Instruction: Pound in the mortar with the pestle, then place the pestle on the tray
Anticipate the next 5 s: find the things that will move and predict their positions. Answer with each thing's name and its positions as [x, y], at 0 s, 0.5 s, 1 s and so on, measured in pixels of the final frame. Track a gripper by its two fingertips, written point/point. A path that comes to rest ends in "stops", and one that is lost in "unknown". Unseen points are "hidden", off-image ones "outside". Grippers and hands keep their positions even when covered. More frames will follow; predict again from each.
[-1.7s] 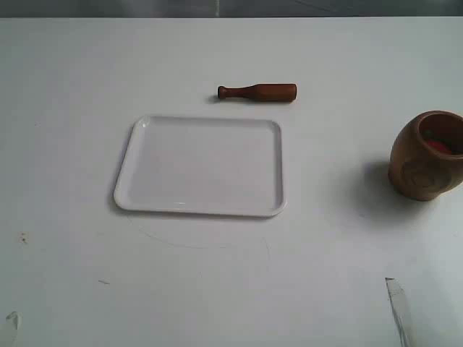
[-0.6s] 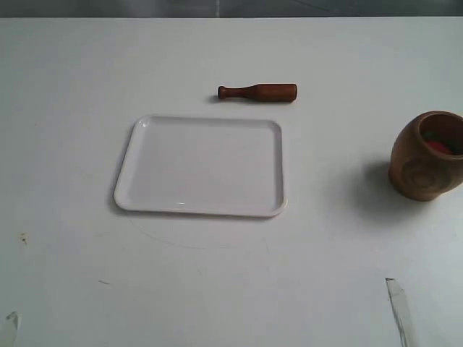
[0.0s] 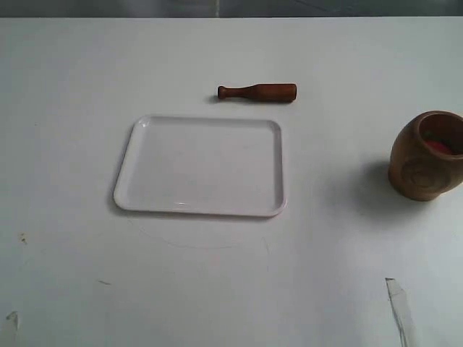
brown wooden pestle: [258, 93] [258, 93] [258, 93] [258, 93] [258, 93] [258, 93] [260, 87] [262, 67] hidden [456, 101] [454, 103]
robot's right gripper: outside [289, 21]/[291, 16] [259, 84]/[264, 62] [248, 93]/[250, 70] [239, 98]/[241, 76] [237, 102]/[239, 80] [238, 98]/[239, 87] [271, 17]/[279, 5] outside outside outside

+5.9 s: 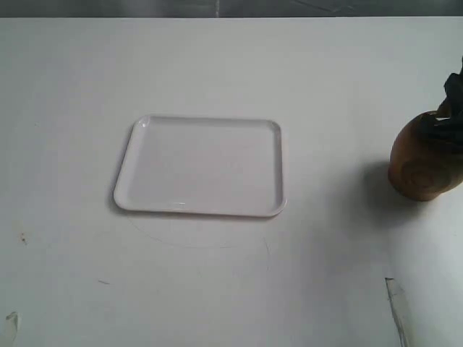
brown wooden pestle: [451, 107] [457, 107] [460, 107] hidden [450, 103] hidden [445, 101] [459, 100] hidden hidden [234, 117]
robot's right gripper: [452, 85]/outside outside outside outside [447, 88]/outside outside [440, 90]/[458, 89] outside outside outside [187, 130]/[189, 116]

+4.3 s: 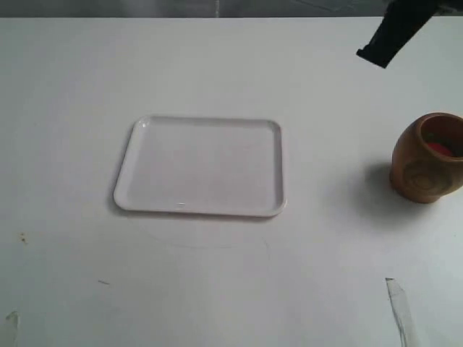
brown wooden pestle: hidden [246, 95] [217, 150] [218, 172] [221, 187] [223, 198] stops
robot's right gripper: outside [209, 104]/[213, 89] [190, 159]/[191, 146] [189, 121]/[204, 76] outside outside [409, 10]/outside [389, 182]/[389, 182] [404, 189]/[404, 189] [404, 223]/[404, 223] outside

